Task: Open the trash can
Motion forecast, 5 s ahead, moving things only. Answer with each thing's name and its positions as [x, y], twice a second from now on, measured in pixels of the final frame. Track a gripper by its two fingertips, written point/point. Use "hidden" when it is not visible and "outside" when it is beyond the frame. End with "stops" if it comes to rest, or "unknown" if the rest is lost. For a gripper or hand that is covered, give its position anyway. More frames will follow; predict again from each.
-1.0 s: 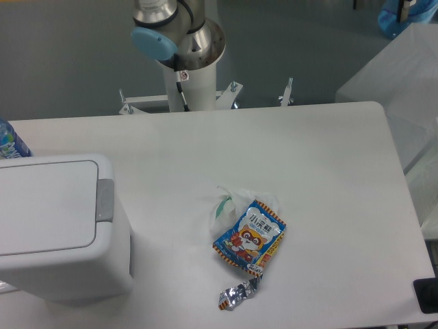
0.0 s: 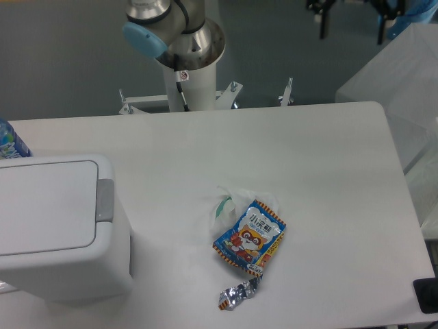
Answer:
gripper: [384, 40]/[330, 36] [340, 76]/[283, 74] [289, 117]/[233, 114] [230, 167]/[175, 161] [197, 194]/[142, 189] [180, 201]/[125, 194] [167, 206]/[113, 198] [166, 208]/[112, 200] [167, 210]/[114, 202] stops

